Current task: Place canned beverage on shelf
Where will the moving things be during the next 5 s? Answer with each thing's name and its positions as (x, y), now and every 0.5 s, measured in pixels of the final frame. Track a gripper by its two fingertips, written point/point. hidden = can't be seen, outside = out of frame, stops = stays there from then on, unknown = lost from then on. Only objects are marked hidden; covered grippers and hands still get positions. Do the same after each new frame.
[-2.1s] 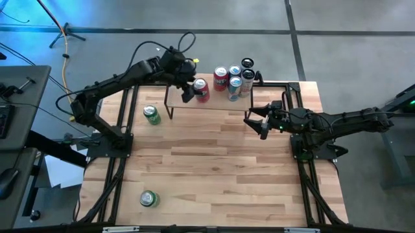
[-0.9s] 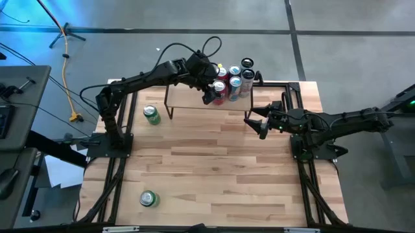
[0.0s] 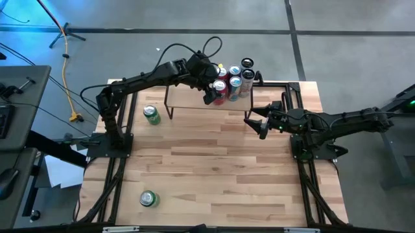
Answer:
robot's left gripper: (216, 83)/(220, 93) (217, 82)/(221, 94) (209, 76)/(215, 90) (205, 90)/(209, 106) (205, 99)/(211, 111) (211, 98)/(212, 99) (214, 101)/(214, 101) (215, 97)/(215, 97) (216, 98)/(216, 98) (196, 97)/(196, 97) (166, 109)/(166, 109)

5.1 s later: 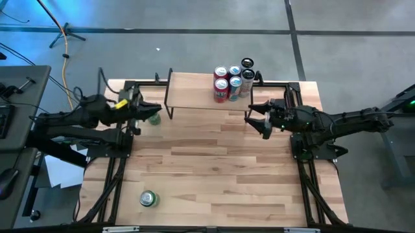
robot's left gripper: (162, 107)/(162, 107) (156, 104)/(156, 104) (156, 104)/(156, 104) (157, 103)/(156, 105) (162, 103)/(157, 112) (162, 119)/(149, 130) (159, 170)/(156, 186) (144, 190)/(146, 207) (147, 186)/(148, 203) (144, 182)/(146, 199) (147, 187)/(147, 203)
robot's right gripper: (245, 118)/(248, 106) (246, 132)/(245, 115) (248, 129)/(245, 115) (247, 126)/(246, 112) (247, 125)/(246, 111) (246, 116)/(247, 108) (244, 124)/(246, 114) (244, 128)/(247, 118) stops

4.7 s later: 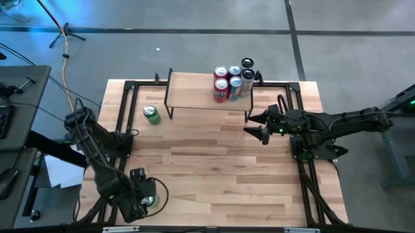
green soda can: (150, 199) (150, 199) (150, 197) (151, 197) (160, 156) (168, 123) (171, 119) (173, 116) stops
robot's left gripper: (147, 188)/(147, 204) (148, 189)/(148, 205) (147, 188)/(149, 202) (149, 189)/(150, 200) (163, 152)/(163, 163) (160, 114)/(160, 125) (166, 114)/(165, 124) (166, 110)/(164, 120) stops
robot's right gripper: (244, 129)/(247, 119) (244, 127)/(248, 117) (244, 127)/(248, 118) (244, 127)/(248, 118) (243, 124)/(246, 114) (235, 120)/(237, 107) (236, 118)/(237, 105) (236, 118)/(237, 106) (237, 122)/(237, 107) stops

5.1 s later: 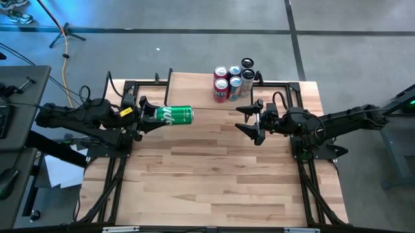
green soda can: (174, 115) (174, 115) (174, 115) (173, 118) (174, 118) (174, 118) (179, 118) (189, 102) (186, 91) (184, 94) (184, 94)
robot's left gripper: (167, 110)/(165, 119) (167, 110)/(165, 119) (167, 110)/(165, 119) (167, 112)/(165, 121) (167, 112)/(166, 122) (167, 112)/(166, 122) (171, 112)/(170, 122) (184, 99)/(188, 108) (178, 84)/(185, 90) (178, 87)/(186, 93) (179, 87)/(186, 94)
robot's right gripper: (236, 124)/(236, 109) (235, 124)/(236, 109) (235, 124)/(236, 109) (236, 124)/(236, 109) (233, 124)/(235, 112) (233, 123)/(236, 111) (235, 118)/(237, 107) (240, 118)/(241, 102) (236, 121)/(237, 106) (234, 122)/(235, 111) (234, 123)/(235, 111)

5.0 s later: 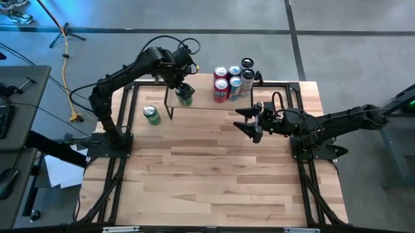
robot's left gripper: (179, 87)/(186, 94) (179, 85)/(187, 92) (181, 84)/(188, 91) (181, 84)/(187, 92) (184, 84)/(184, 94) (180, 89)/(178, 99) (183, 88)/(181, 98) stops

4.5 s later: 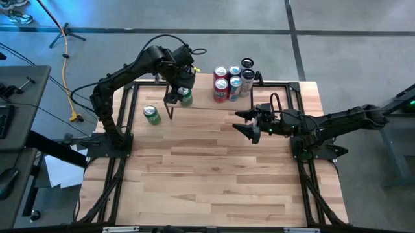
robot's left gripper: (187, 86)/(182, 99) (187, 85)/(182, 99) (185, 81)/(183, 97) (187, 81)/(189, 97) (178, 76)/(190, 86) (173, 79)/(188, 85) (177, 83)/(192, 90) (175, 87)/(190, 93) (178, 88)/(192, 96) (179, 90)/(189, 95) (179, 86)/(186, 93)

